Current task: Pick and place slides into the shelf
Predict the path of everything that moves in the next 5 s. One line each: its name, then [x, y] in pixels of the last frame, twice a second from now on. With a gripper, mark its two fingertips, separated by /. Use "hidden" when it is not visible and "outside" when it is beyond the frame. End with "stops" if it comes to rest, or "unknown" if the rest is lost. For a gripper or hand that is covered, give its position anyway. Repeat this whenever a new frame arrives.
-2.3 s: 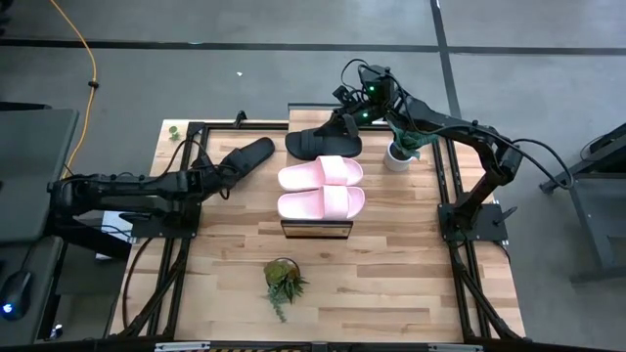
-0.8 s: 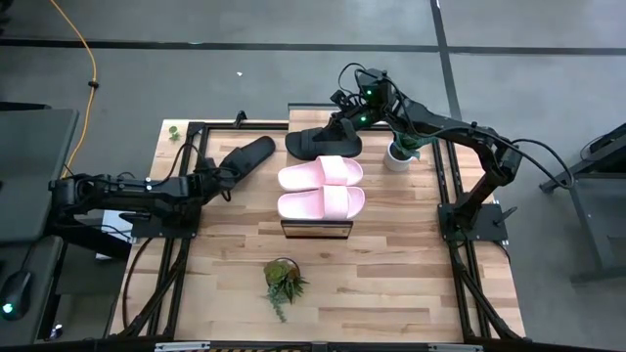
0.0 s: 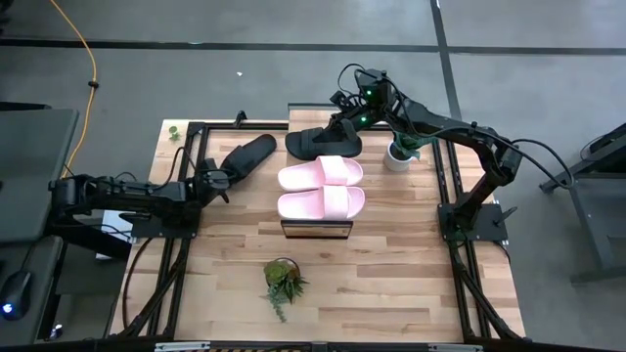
black slide sandal: [247, 158] [248, 157] [249, 154] [250, 147] [250, 134] [248, 115] [249, 105] [254, 105] [259, 103] [269, 91] [277, 83]
robot's left gripper: [236, 167]/[241, 165] [239, 166]/[241, 165] [241, 162]/[241, 162] [244, 154]/[244, 154] [244, 144]/[244, 144] [238, 126]/[238, 126] [236, 116]/[236, 116] [235, 114]/[235, 114] [238, 116]/[238, 116] [246, 99]/[246, 99] [254, 88]/[254, 88]
robot's right gripper: [313, 142]/[313, 142] [314, 144]/[314, 143] [314, 144]/[314, 144] [314, 143]/[314, 143] [314, 143]/[314, 143] [313, 135]/[313, 135] [320, 123]/[320, 122] [325, 116]/[324, 115] [325, 100]/[323, 99] [329, 84]/[329, 84] [337, 84]/[338, 84]

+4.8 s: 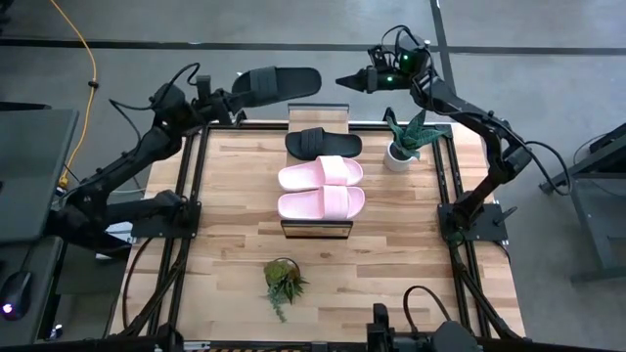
black slide sandal: [276, 86] [279, 77] [285, 71] [290, 73] [295, 73] [300, 72] [305, 70] [306, 69] [312, 71] [319, 81] [320, 89]
robot's left gripper: [253, 92]/[253, 92] [256, 82]/[256, 82] [261, 75]/[261, 75] [269, 81]/[269, 81] [271, 78]/[271, 78] [279, 71]/[279, 71] [281, 75]/[281, 75] [281, 76]/[281, 76] [281, 75]/[281, 75] [277, 72]/[277, 73] [275, 71]/[275, 71]
robot's right gripper: [335, 82]/[335, 82] [338, 86]/[338, 85] [338, 80]/[339, 79] [339, 75]/[342, 74] [339, 75]/[342, 75] [339, 76]/[341, 76] [339, 75]/[341, 75] [340, 73]/[341, 72] [346, 71]/[347, 71] [353, 81]/[354, 81] [353, 83]/[354, 84]

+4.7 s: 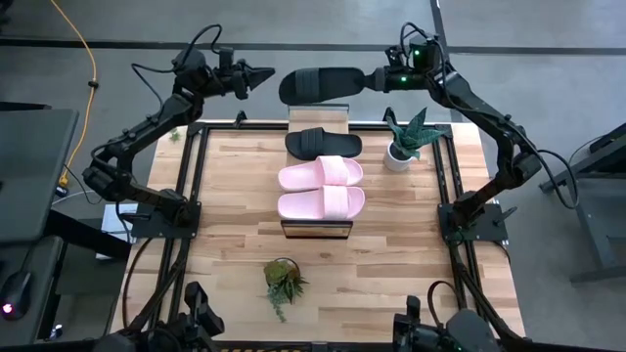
black slide sandal: [322, 85] [319, 91] [321, 89] [322, 87] [319, 85] [308, 84] [308, 86] [315, 82] [323, 76] [339, 75] [347, 74]
robot's left gripper: [275, 70]/[275, 71] [276, 73]/[276, 74] [276, 76]/[276, 77] [276, 78]/[277, 78] [277, 80]/[277, 81] [277, 82]/[277, 82] stops
robot's right gripper: [354, 81]/[355, 81] [350, 86]/[352, 86] [349, 88]/[349, 88] [355, 83]/[355, 84] [354, 84]/[354, 85] [342, 82]/[343, 84] [340, 86]/[341, 87] [347, 81]/[347, 83] [355, 75]/[356, 77] [374, 75]/[374, 77] [381, 76]/[382, 77]

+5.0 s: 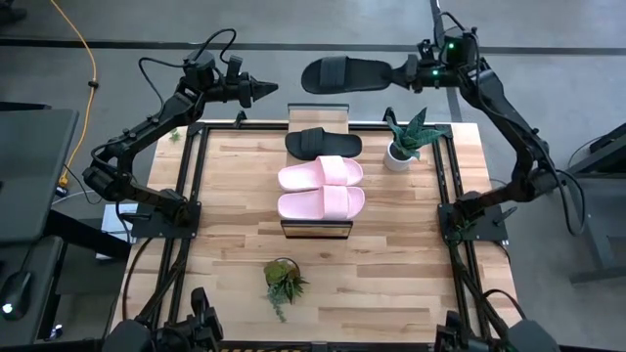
black slide sandal: [347, 74] [345, 75] [350, 77] [346, 83] [336, 84] [327, 84] [321, 90] [321, 96] [322, 101] [322, 108] [321, 114]
robot's right gripper: [381, 76]/[382, 77] [380, 77]/[380, 78] [384, 90]/[384, 91] [379, 92]/[379, 94] [368, 80]/[368, 82] [358, 89]/[358, 90] [351, 94]/[351, 96] [351, 102]/[351, 104] [351, 105]/[352, 107] [351, 109]/[352, 111] [350, 114]/[351, 116]

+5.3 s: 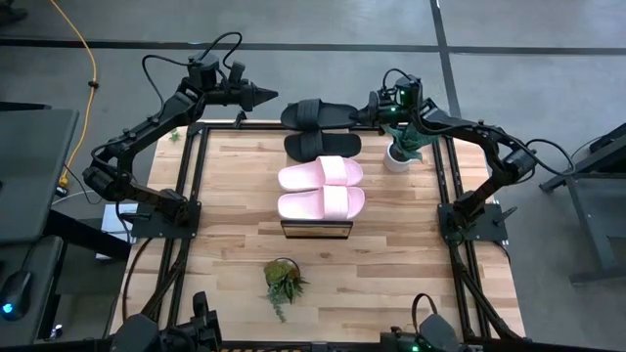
robot's left gripper: [277, 94]/[277, 94] [277, 94]/[277, 95] [277, 95]/[277, 95] [277, 95]/[277, 95] [277, 95]/[277, 95] [277, 95]/[277, 95] [289, 112]/[289, 112] [281, 120]/[282, 121] [286, 124]/[287, 126] [287, 120]/[288, 122] [291, 120]/[292, 121]

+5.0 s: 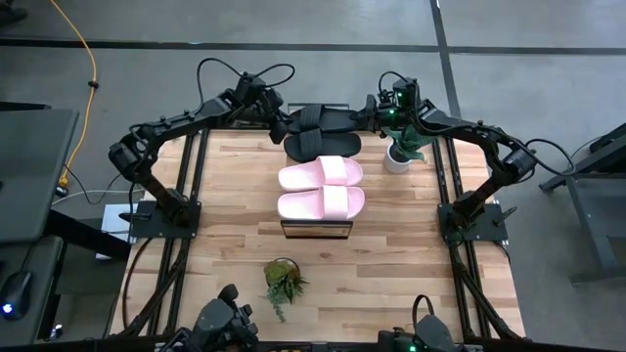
robot's left gripper: [291, 120]/[292, 121] [291, 122]/[292, 124] [291, 122]/[292, 124] [291, 122]/[292, 124] [291, 122]/[292, 124] [292, 118]/[293, 119] [291, 110]/[292, 112] [294, 124]/[294, 125] [303, 166]/[303, 166] [272, 203]/[272, 203] [241, 199]/[241, 199]
robot's right gripper: [348, 118]/[351, 123] [348, 118]/[351, 123] [349, 115]/[353, 120] [351, 106]/[354, 111] [353, 86]/[356, 90] [351, 82]/[352, 84] [360, 78]/[356, 77] [370, 92]/[369, 92] [378, 113]/[378, 113] [365, 156]/[365, 156] [354, 179]/[354, 179]

